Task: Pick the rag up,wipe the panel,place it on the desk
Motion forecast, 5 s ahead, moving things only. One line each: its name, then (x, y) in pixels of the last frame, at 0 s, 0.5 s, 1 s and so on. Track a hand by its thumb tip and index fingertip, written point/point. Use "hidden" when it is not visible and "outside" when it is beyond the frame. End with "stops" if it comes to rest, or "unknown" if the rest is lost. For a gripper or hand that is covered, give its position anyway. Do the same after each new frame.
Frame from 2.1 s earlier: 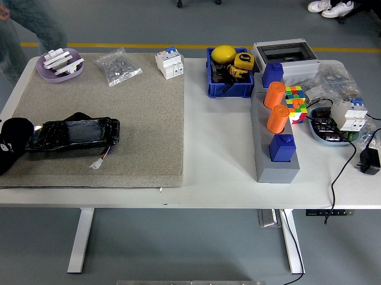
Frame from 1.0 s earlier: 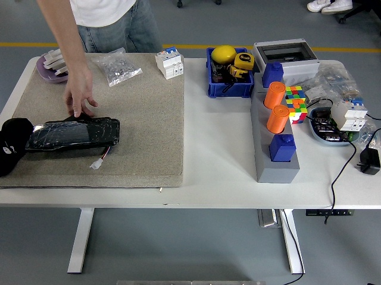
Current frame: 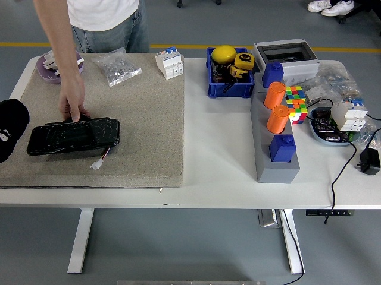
black rag: (5, 132) (19, 134) (32, 135) (55, 134) (82, 133) (102, 134) (107, 135) (82, 134) (51, 135) (29, 138) (25, 139)
left robot hand: (4, 130)/(9, 115) (21, 131)/(27, 116) (35, 132)/(40, 119) (58, 132)/(64, 119) (85, 132)/(91, 119) (105, 133)/(111, 121) (110, 135)/(117, 122) (84, 133)/(89, 119) (54, 134)/(58, 120) (32, 137)/(35, 121) (28, 138)/(32, 123)

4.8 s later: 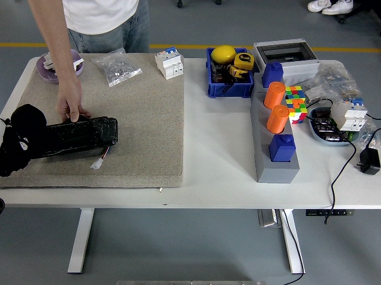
black rag: (20, 140) (33, 138) (64, 137) (94, 137) (104, 138) (84, 137) (55, 138) (29, 141) (19, 143) (39, 138) (71, 135)
left robot hand: (23, 138)/(26, 123) (36, 137)/(40, 122) (67, 136)/(72, 121) (96, 137)/(102, 123) (107, 138)/(113, 124) (87, 136)/(91, 122) (57, 138)/(59, 123) (32, 140)/(33, 124) (22, 141)/(23, 125) (42, 137)/(45, 121) (74, 134)/(78, 120)

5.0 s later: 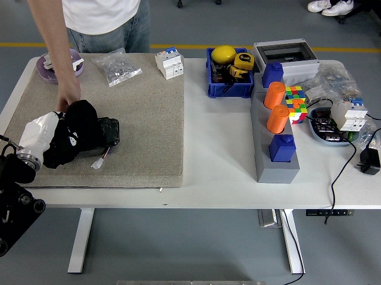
black rag: (71, 135) (95, 137) (105, 140) (78, 137) (46, 139) (18, 144) (4, 139) (6, 144) (8, 150) (10, 149) (11, 147)
left robot hand: (74, 134)/(78, 120) (98, 137)/(103, 123) (108, 140)/(113, 126) (80, 137)/(84, 122) (48, 138)/(50, 123) (21, 142)/(22, 126) (4, 139)/(6, 123) (5, 143)/(9, 128) (8, 149)/(12, 134) (10, 148)/(15, 133) (10, 147)/(16, 133)
human hand: (75, 121)/(91, 116) (76, 121)/(92, 116) (76, 121)/(92, 116) (75, 121)/(91, 116) (74, 122)/(91, 117) (74, 121)/(91, 116) (75, 121)/(91, 116) (73, 90)/(78, 100) outside outside outside

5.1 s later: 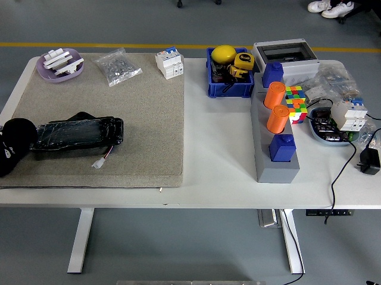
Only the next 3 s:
robot's left hand: (1, 139) (2, 139) (2, 146) (9, 145) (8, 147) (8, 144) (4, 138)

